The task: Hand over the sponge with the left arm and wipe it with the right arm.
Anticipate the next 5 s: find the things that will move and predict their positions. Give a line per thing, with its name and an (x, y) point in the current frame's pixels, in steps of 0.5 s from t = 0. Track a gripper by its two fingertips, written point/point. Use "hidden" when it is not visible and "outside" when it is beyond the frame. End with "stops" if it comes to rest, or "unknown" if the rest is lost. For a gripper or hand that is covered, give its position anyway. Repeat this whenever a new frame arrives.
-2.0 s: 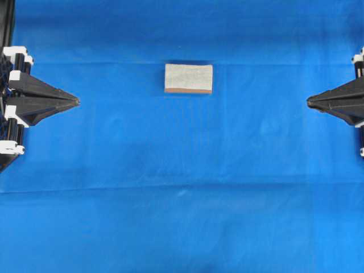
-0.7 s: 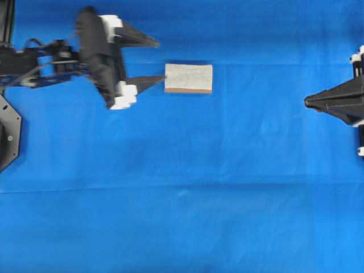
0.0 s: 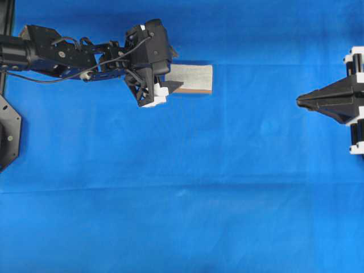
grey and orange sponge: (188, 78) (188, 78) (189, 78) (189, 77) (188, 94) (188, 110) (188, 118) (188, 120) (189, 122) stops
robot's left gripper: (178, 50)/(184, 87) (178, 54)/(185, 89) (178, 57)/(185, 91) (181, 65)/(184, 82) (175, 55)/(178, 69) (175, 81)/(177, 96) (181, 113)/(181, 129) stops
robot's right gripper: (303, 107)/(302, 95) (302, 107)/(301, 95) (301, 106)/(300, 93) (301, 106)/(300, 94) (301, 106)/(300, 93) (300, 106)/(299, 94) (292, 107)/(291, 95) (245, 128)/(245, 83) (200, 129)/(204, 87) (187, 135)/(191, 94) (188, 139)/(193, 100)

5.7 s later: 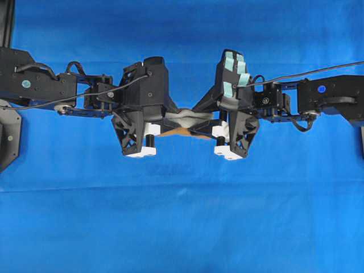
grey and orange sponge: (188, 123) (190, 125) (193, 128) (195, 124) (197, 111) (196, 116) (195, 133) (195, 126) (196, 115) (194, 133) (194, 139)
robot's left gripper: (182, 114)/(182, 126) (171, 97)/(171, 138) (146, 87)/(146, 131) stops
robot's right gripper: (190, 135)/(193, 108) (198, 136)/(201, 109) (200, 139)/(203, 113) (199, 144)/(202, 120) (199, 128)/(204, 105) (200, 125)/(204, 102) (200, 155)/(202, 131) (200, 135)/(203, 113) (201, 126)/(205, 104) (200, 155)/(202, 133) (200, 156)/(203, 133)

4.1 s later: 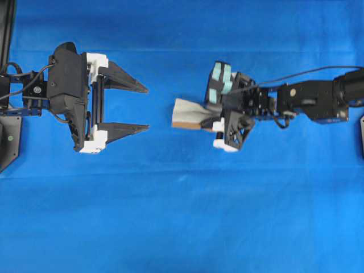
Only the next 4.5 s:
grey and orange sponge: (196, 115) (194, 138) (194, 139) (193, 140) (200, 137) (205, 134) stops
robot's left gripper: (147, 87)/(147, 131) (147, 87)/(147, 131) (147, 88)/(147, 131) (147, 89)/(147, 133) (148, 90)/(147, 134) (148, 90)/(147, 134) (146, 90)/(145, 134) (131, 93)/(129, 138) (100, 103)/(93, 150) (67, 103)/(59, 149)
robot's right gripper: (200, 131)/(204, 108) (200, 156)/(202, 133) (200, 156)/(202, 133) (198, 163)/(202, 129) (202, 156)/(205, 119) (204, 148)/(207, 109) (245, 138)/(245, 95) (308, 136)/(305, 91) (316, 141)/(313, 99) (315, 141)/(312, 99)

